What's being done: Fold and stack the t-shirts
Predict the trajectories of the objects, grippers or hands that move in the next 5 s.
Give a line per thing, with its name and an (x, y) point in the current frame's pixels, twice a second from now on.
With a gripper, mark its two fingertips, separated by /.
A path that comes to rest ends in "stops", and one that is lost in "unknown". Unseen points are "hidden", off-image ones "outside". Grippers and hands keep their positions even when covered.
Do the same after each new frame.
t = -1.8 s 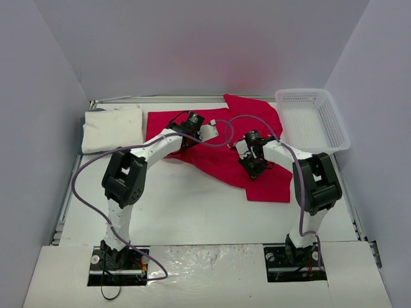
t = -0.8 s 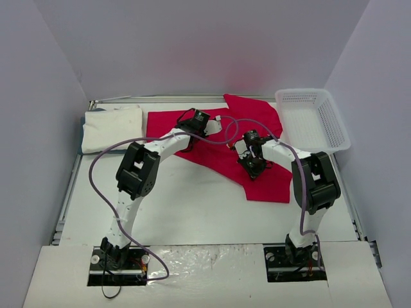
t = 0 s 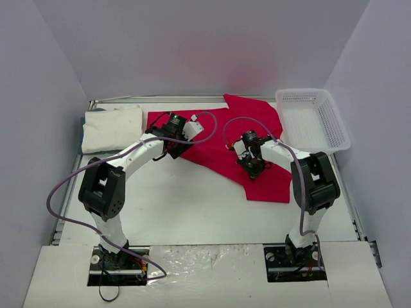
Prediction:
red t-shirt: (226, 145) (226, 145) (226, 145) (226, 145) (226, 145) (226, 144) (226, 144) (224, 146) (221, 150) (217, 153) (216, 154)
left gripper: (173, 158)/(189, 148) (178, 166)/(194, 153) (181, 162)/(195, 151) (183, 158)/(194, 149) (183, 155)/(191, 150) (182, 152)/(185, 151) (177, 150)/(182, 147) (169, 160)/(178, 153) (159, 175)/(173, 164) (149, 190)/(167, 174) (143, 189)/(163, 172)
right gripper: (252, 179)/(254, 179) (252, 179)/(254, 179) (252, 179)/(254, 179) (252, 179)/(254, 179) (252, 178)/(255, 178) (253, 178)/(255, 178) (253, 177)/(256, 177) (251, 173)/(256, 178) (247, 168)/(256, 179) (244, 163)/(257, 179) (248, 165)/(261, 179)

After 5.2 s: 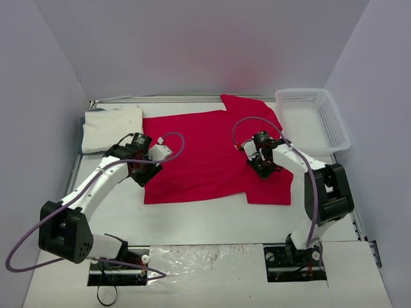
left gripper: (142, 187)/(162, 169) (136, 184)/(154, 167) (134, 184)/(152, 165) (132, 183)/(149, 164) (128, 183)/(144, 163) stops
right gripper: (251, 167)/(263, 179) (248, 178)/(253, 181) (231, 183)/(236, 185) (224, 180)/(242, 191) (224, 190)/(245, 202) (224, 202)/(247, 212) (228, 200)/(247, 207) (238, 198)/(243, 200) (238, 181)/(242, 183) (238, 169)/(243, 171) (236, 167)/(247, 171)

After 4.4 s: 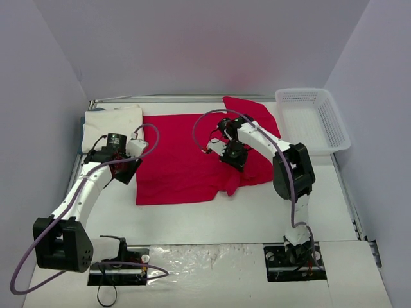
right gripper: (238, 169)/(242, 171) (236, 167)/(246, 171) (234, 165)/(250, 172) (233, 163)/(254, 172) (232, 169)/(255, 175) (232, 173)/(254, 178) (230, 174)/(253, 178) (229, 172)/(252, 176) (229, 171)/(251, 175) (228, 169)/(250, 173) (233, 170)/(246, 173)

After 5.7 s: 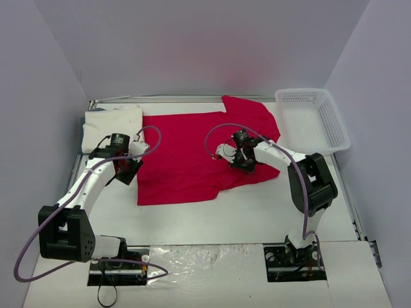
left gripper: (128, 185)/(143, 163) (131, 191)/(149, 171) (134, 198)/(154, 181) (137, 204)/(158, 192) (138, 205)/(155, 196) (139, 206)/(152, 200) (140, 205)/(145, 203) (137, 197)/(140, 196) (134, 188)/(137, 187) (133, 184)/(135, 182) (133, 184)/(135, 183)
right gripper: (242, 170)/(246, 171) (248, 170)/(252, 172) (255, 172)/(259, 173) (260, 175)/(264, 177) (263, 182)/(267, 184) (266, 188)/(271, 191) (256, 192)/(271, 203) (250, 191)/(274, 202) (246, 197)/(271, 203) (242, 205)/(267, 208) (240, 208)/(265, 212)

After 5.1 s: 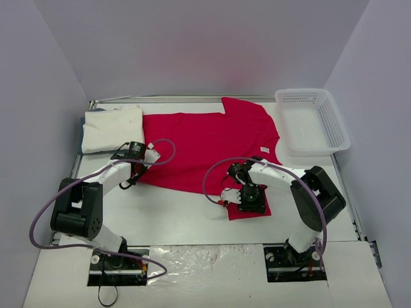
left gripper: (133, 184)/(136, 183) (133, 184)/(136, 183) (133, 184)/(136, 183) (133, 184)/(136, 183) (133, 184)/(136, 183) (132, 184)/(135, 183) (131, 191)/(133, 190) (129, 196)/(132, 195) (127, 199)/(129, 198) (128, 195)/(130, 194) (130, 186)/(133, 185)
right gripper: (239, 209)/(264, 213) (236, 210)/(261, 215) (234, 212)/(261, 216) (233, 209)/(258, 213) (241, 202)/(252, 204) (249, 206)/(254, 207) (265, 208)/(268, 209) (268, 210)/(272, 210) (269, 206)/(272, 205) (266, 186)/(269, 186) (259, 166)/(262, 166)

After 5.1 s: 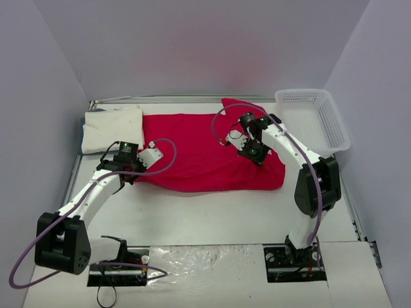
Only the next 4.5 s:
left gripper: (130, 185)/(133, 184) (133, 177)/(136, 176) (135, 171)/(138, 170) (137, 170)/(144, 164) (138, 175)/(157, 161) (133, 185)/(149, 175) (135, 189)/(150, 180) (137, 189)/(143, 185) (137, 189)/(141, 187) (135, 187)/(138, 186)
right gripper: (258, 164)/(261, 164) (255, 151)/(258, 151) (253, 147)/(256, 147) (248, 142)/(254, 145) (235, 135)/(255, 149) (245, 137)/(265, 155) (253, 148)/(272, 166) (257, 156)/(276, 175) (261, 161)/(277, 180) (277, 171)/(284, 179)

